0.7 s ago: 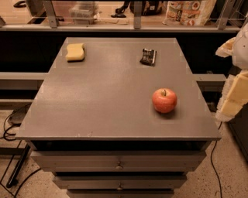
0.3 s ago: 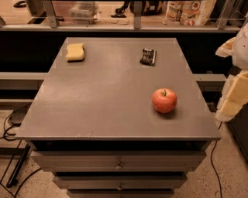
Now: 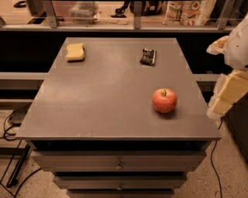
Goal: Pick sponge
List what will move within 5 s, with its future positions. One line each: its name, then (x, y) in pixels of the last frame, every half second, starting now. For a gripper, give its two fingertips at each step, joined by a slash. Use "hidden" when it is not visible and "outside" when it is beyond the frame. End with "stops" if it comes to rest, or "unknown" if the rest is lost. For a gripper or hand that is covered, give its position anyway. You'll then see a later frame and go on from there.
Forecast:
robot gripper: (212, 115)/(208, 50) (184, 104)/(181, 44) (173, 100)/(172, 43) (155, 87)/(159, 34) (142, 78)/(150, 30) (133, 74)/(143, 29) (126, 73)/(135, 31) (110, 70)/(121, 32) (100, 69)/(113, 34) (95, 69)/(110, 36) (88, 68)/(104, 37)

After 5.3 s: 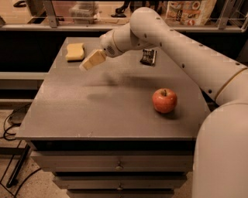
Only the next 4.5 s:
yellow sponge: (75, 52) (75, 52) (75, 52) (75, 52) (75, 52) (75, 52) (74, 53) (71, 54) (69, 46) (70, 26)
robot gripper: (83, 68)/(101, 38) (80, 67)/(101, 38) (76, 63)/(100, 37) (71, 62)/(94, 37) (69, 63)/(90, 39) (68, 64)/(86, 41) (65, 64)/(81, 44) (64, 61)/(74, 46) (64, 52)/(69, 39) (66, 35)/(71, 17)

